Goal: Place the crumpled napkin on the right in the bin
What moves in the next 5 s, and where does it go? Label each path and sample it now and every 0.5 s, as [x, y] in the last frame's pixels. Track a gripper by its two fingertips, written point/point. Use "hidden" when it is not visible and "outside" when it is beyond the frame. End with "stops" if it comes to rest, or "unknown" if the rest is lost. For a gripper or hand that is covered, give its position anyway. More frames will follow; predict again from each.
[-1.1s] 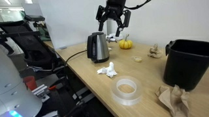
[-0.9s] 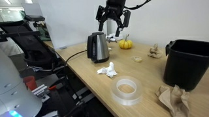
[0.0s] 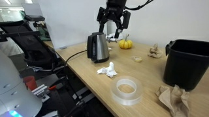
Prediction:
white crumpled napkin: [107, 70] [107, 70] [107, 70] [107, 70] [107, 70] [107, 70] [107, 70] [108, 67] [114, 53] [130, 30] [153, 26]
gripper: [116, 38]/[101, 33] [114, 57]/[103, 48] [111, 61]/[101, 52] [110, 66]/[103, 56] [118, 73]/[111, 64] [116, 78]/[110, 68] [113, 77]/[108, 70] [111, 71]/[109, 70] [116, 56]/[115, 55] [133, 32]/[132, 31] [158, 5]/[157, 4]

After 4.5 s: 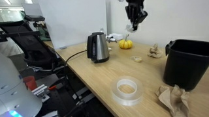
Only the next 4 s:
white crumpled napkin: [131, 28] [155, 26] [178, 23] [189, 31] [190, 45] hidden hidden hidden hidden
gripper: [135, 30]/[134, 30] [160, 4]/[159, 3] [187, 16]/[185, 15] [202, 34]/[200, 33] [202, 49]/[199, 47] [206, 49]/[193, 40] [203, 45]/[186, 33] [195, 45]/[176, 34] [191, 44]/[168, 34]

